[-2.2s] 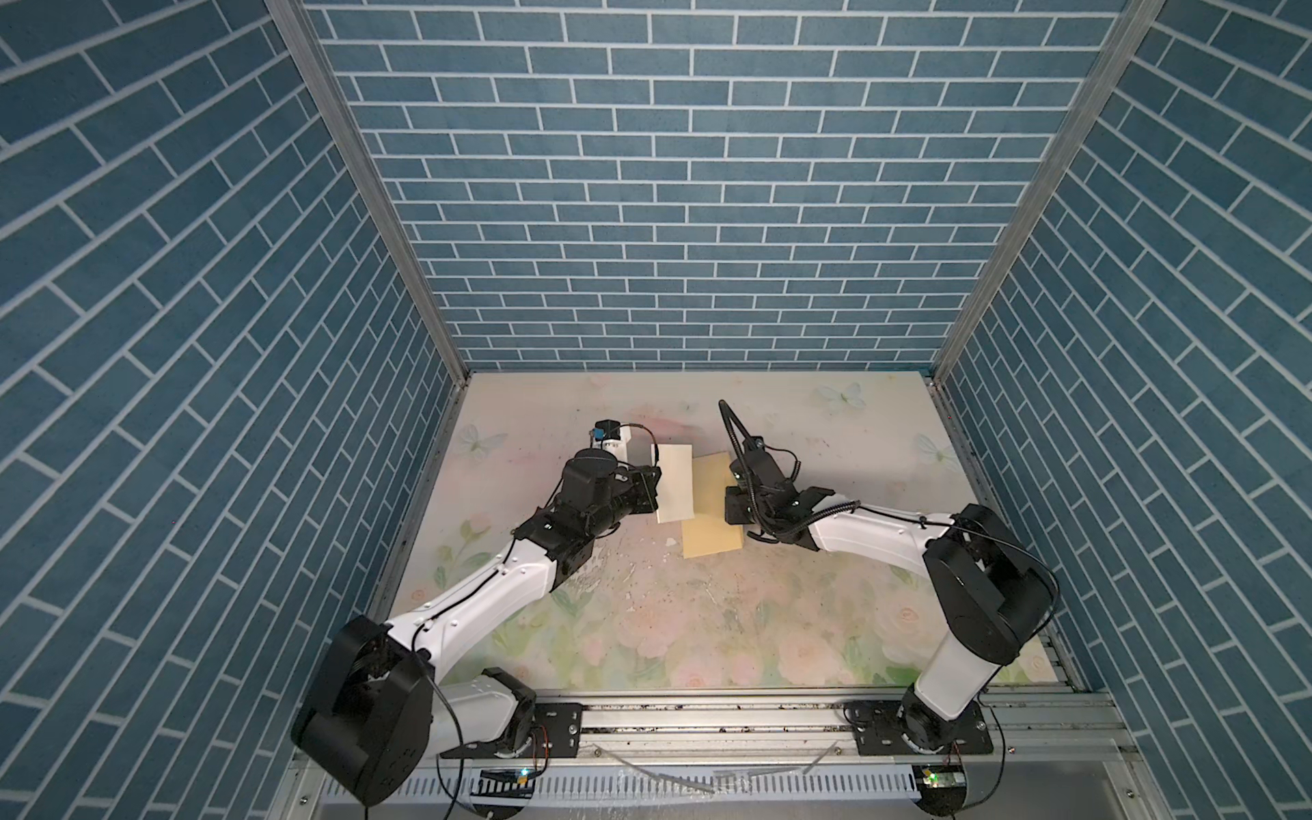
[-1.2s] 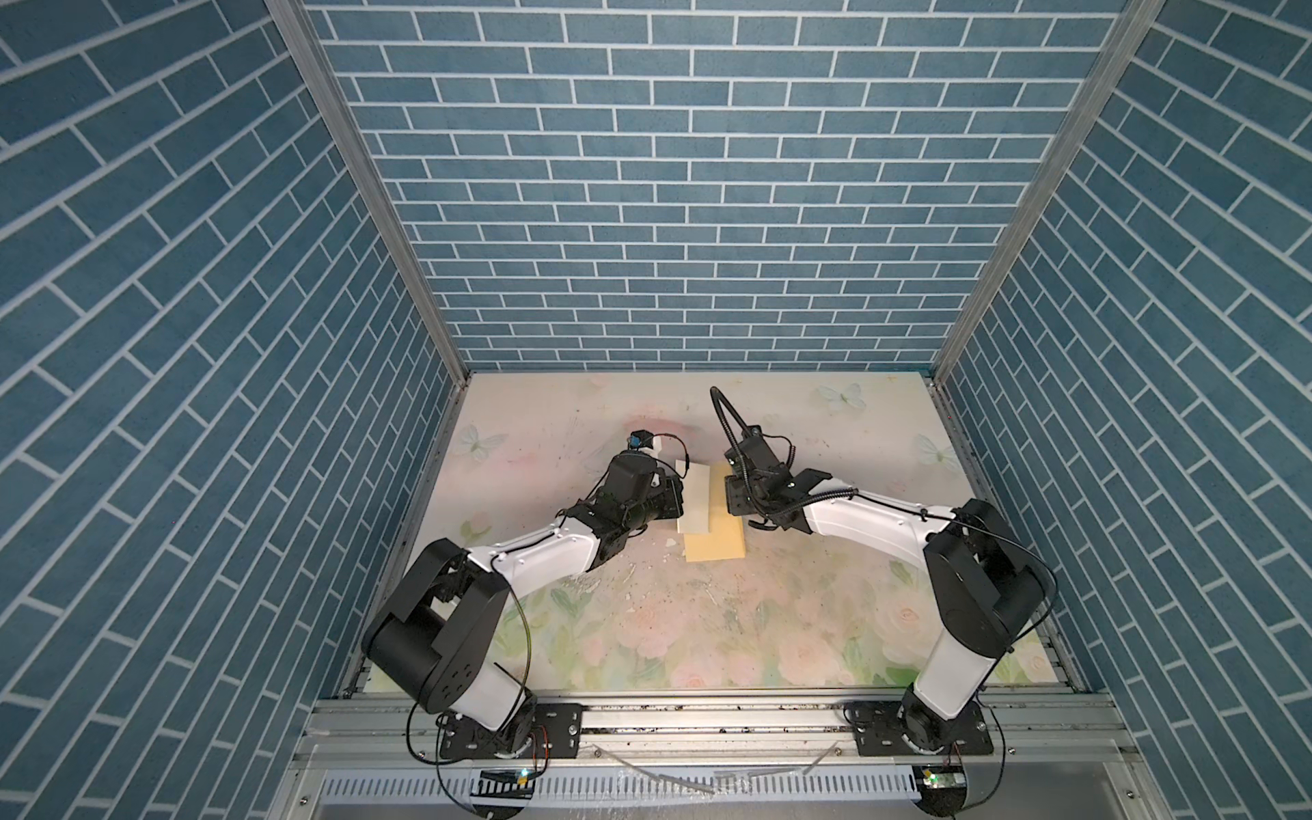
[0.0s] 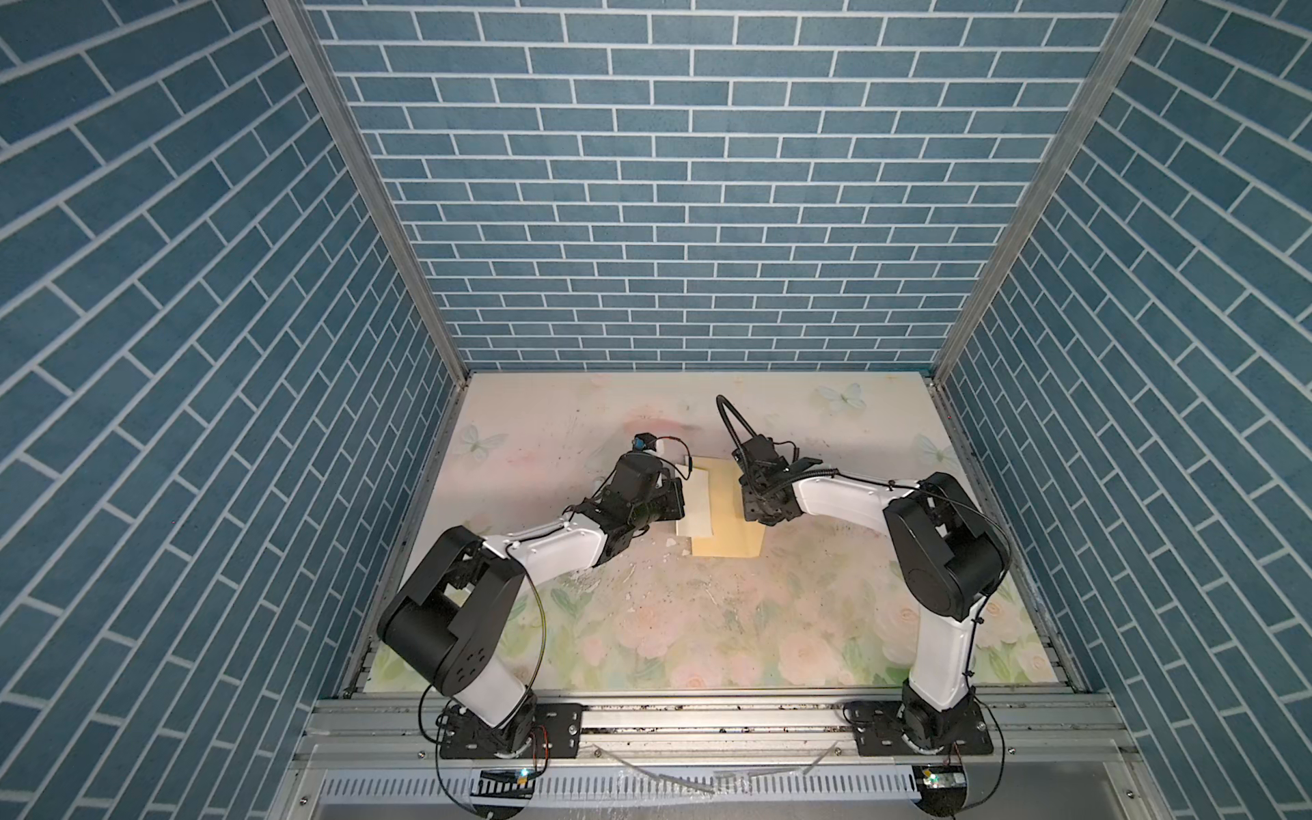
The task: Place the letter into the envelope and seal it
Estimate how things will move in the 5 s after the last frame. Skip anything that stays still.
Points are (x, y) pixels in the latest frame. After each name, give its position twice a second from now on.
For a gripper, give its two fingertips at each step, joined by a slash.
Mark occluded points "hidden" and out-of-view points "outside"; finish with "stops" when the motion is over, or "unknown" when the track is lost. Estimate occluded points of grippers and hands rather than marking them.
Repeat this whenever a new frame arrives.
white letter: (693, 502) (693, 500) (698, 463) (699, 441) (702, 439) (721, 451) (753, 474) (761, 489) (762, 493) (759, 494) (754, 486)
robot's left gripper: (681, 488)/(681, 488) (682, 484)/(683, 484) (685, 453)/(686, 453) (682, 429)/(682, 429) (685, 427)/(685, 427) (675, 444)/(687, 440) (681, 485)/(701, 480) (690, 494)/(708, 490) stops
robot's right gripper: (753, 505)/(781, 503) (741, 486)/(780, 484) (737, 457)/(778, 456) (720, 445)/(739, 449) (713, 445)/(714, 447) (731, 448)/(731, 448) (761, 485)/(762, 485) (768, 489)/(768, 489) (770, 495)/(771, 495) (769, 498)/(770, 498) (760, 485)/(761, 485)

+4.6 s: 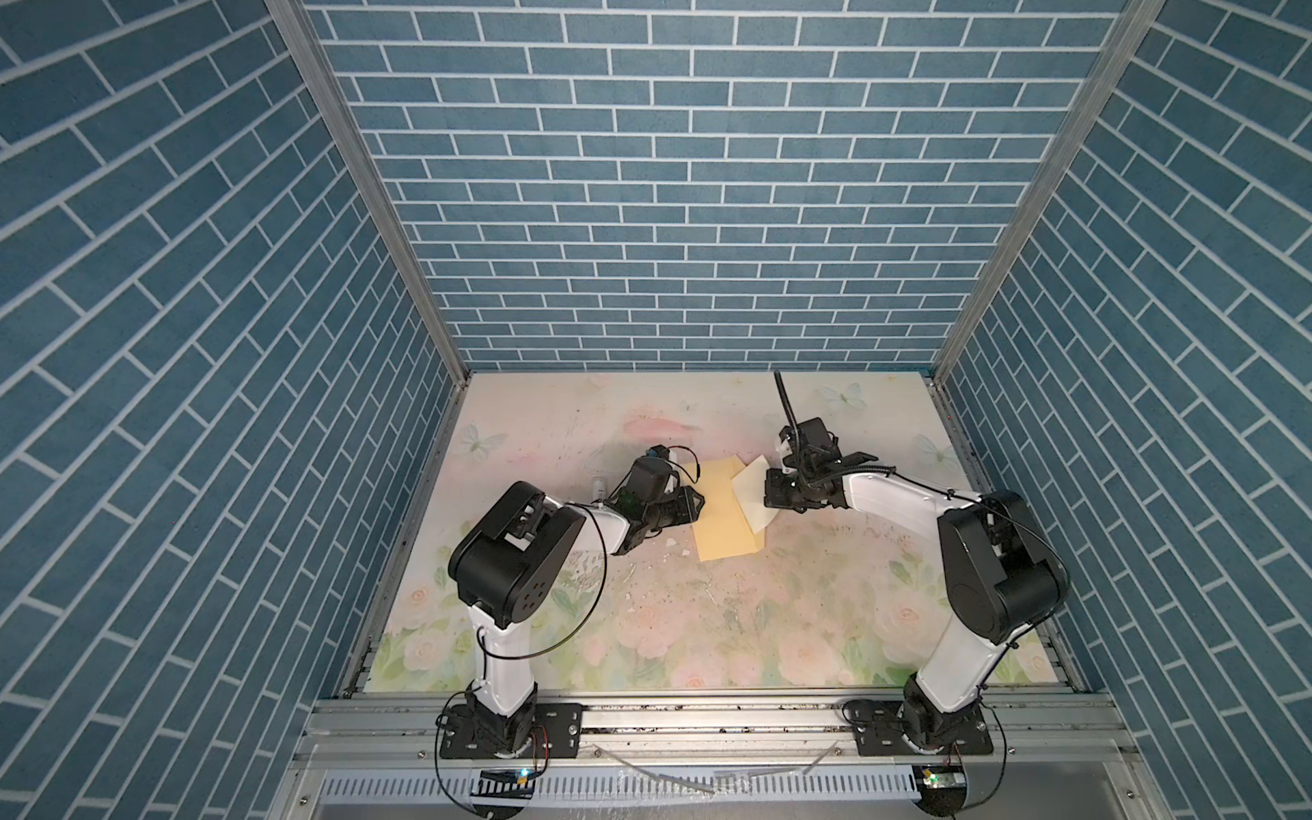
tan envelope: (728, 508) (732, 504) (732, 504) (732, 504) (734, 502) (738, 498) (741, 493) stops
robot's left gripper: (688, 503)/(704, 500) (690, 500)/(705, 497) (689, 499)/(704, 497) (688, 498)/(703, 496) (689, 489)/(702, 487) stops
robot's right gripper: (767, 495)/(768, 495) (760, 486)/(761, 486) (760, 480)/(760, 480) (764, 463)/(765, 463) (776, 475)/(777, 474) (777, 481)/(777, 481) (771, 475)/(772, 474) (765, 473)/(766, 473) (758, 478)/(758, 478) (752, 481)/(753, 480) (741, 479)/(765, 473)

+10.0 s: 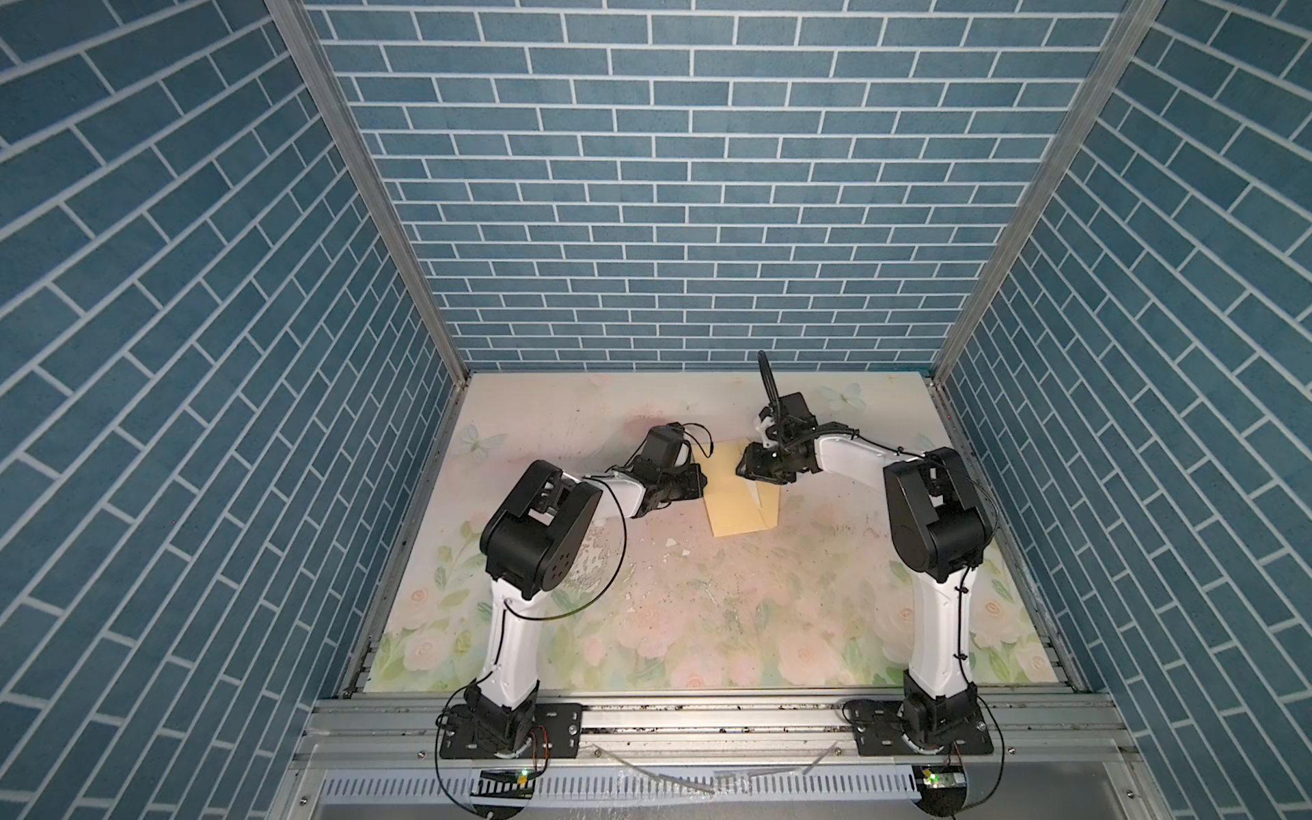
robot's left gripper: (701, 481)/(707, 480) (702, 479)/(707, 479) (702, 479)/(707, 478) (693, 477)/(705, 476) (698, 439)/(728, 444) (754, 451)/(786, 462) (759, 468)/(784, 477) (768, 480)/(769, 481) (770, 478)/(770, 479) (751, 531)/(751, 531) (754, 531)/(754, 534)
robot's right gripper: (735, 472)/(752, 475) (731, 471)/(747, 475) (726, 470)/(742, 474) (727, 460)/(747, 465) (775, 437)/(816, 439) (850, 477)/(902, 490) (857, 486)/(907, 503) (852, 486)/(899, 501) (846, 487)/(891, 501) (834, 488)/(875, 501) (789, 498)/(807, 504)

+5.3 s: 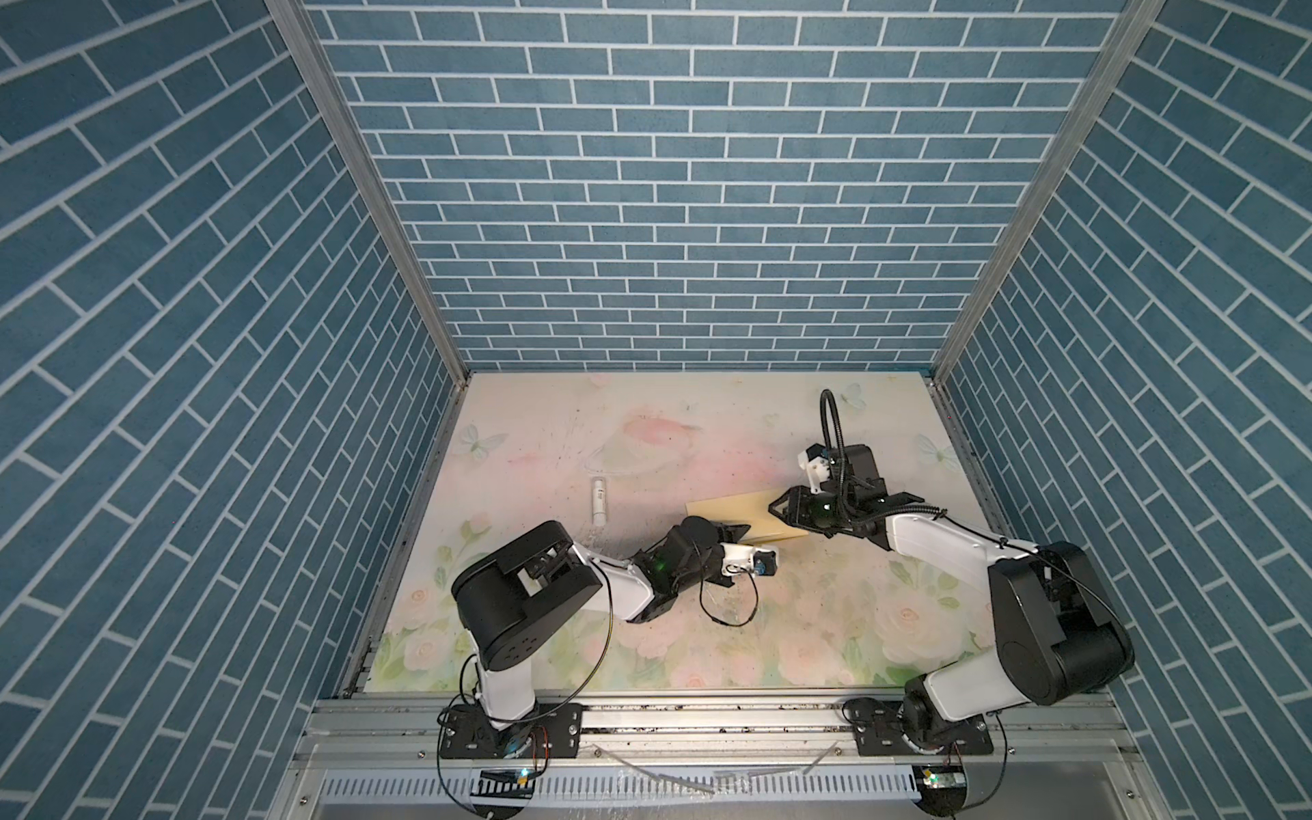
robot's left gripper: (749, 527)/(751, 546) (721, 486)/(749, 531) (668, 474)/(712, 504) (631, 477)/(680, 489) (589, 498)/(641, 501) (577, 511)/(623, 510) (579, 517)/(618, 514) (580, 517)/(616, 514) (586, 511)/(612, 509) (593, 510)/(606, 509) (603, 494)/(615, 493)
robot's right gripper: (770, 508)/(782, 512) (758, 522)/(763, 523) (743, 549)/(745, 549) (734, 554)/(737, 555) (728, 548)/(731, 549) (730, 530)/(738, 533) (746, 544)/(756, 546) (737, 556)/(748, 557) (728, 553)/(743, 555) (728, 542)/(753, 544) (730, 527)/(764, 525)

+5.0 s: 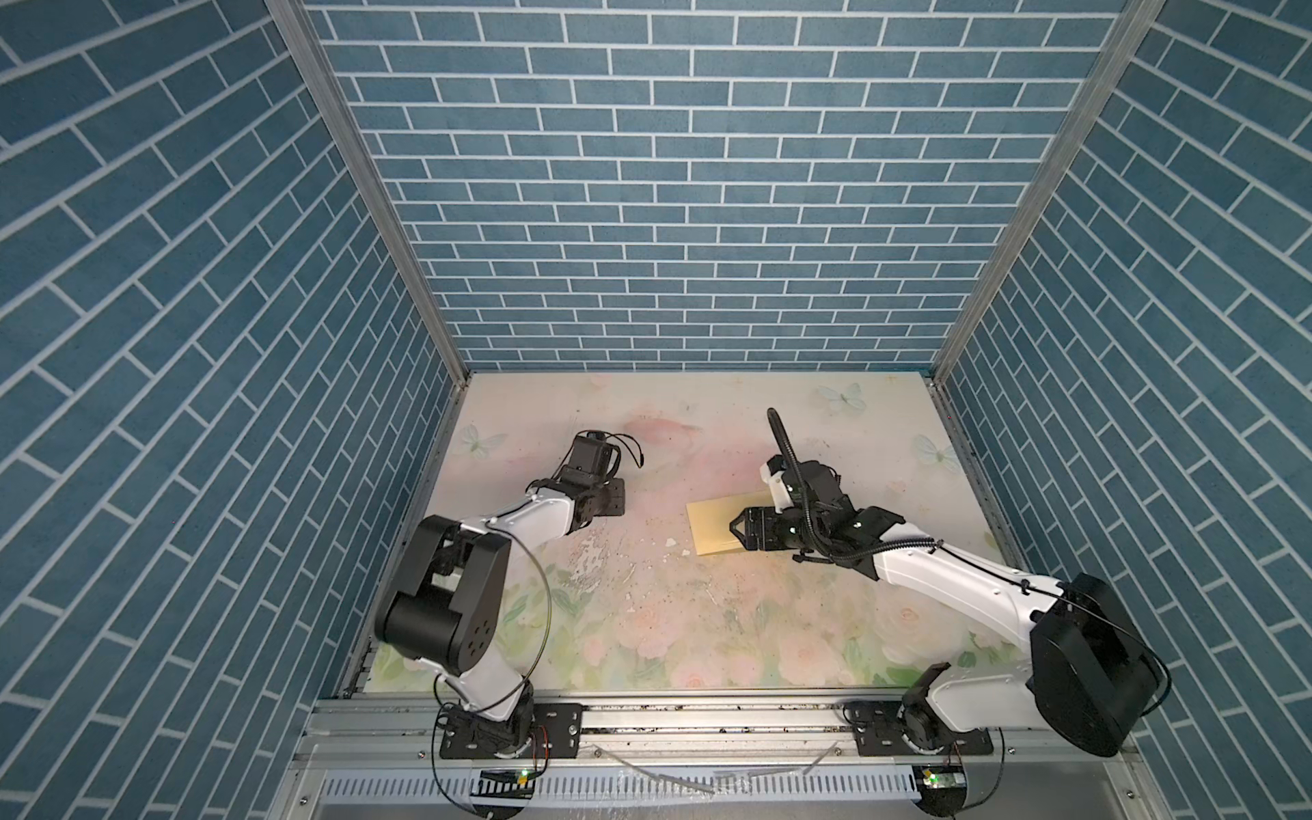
white glue stick: hidden (648, 465) (674, 482) stops
robot's left gripper: (603, 494)/(615, 493) (643, 473)/(655, 479) (672, 480)/(683, 490) stops
robot's right gripper: (730, 527)/(764, 525) (715, 465)/(749, 457) (690, 463)/(719, 456) (685, 466)/(700, 463) (685, 467)/(694, 465) (695, 463)/(704, 461) (726, 438)/(736, 437) (813, 432)/(824, 433) (815, 465)/(826, 466) (815, 477)/(828, 478) (811, 486)/(840, 489)

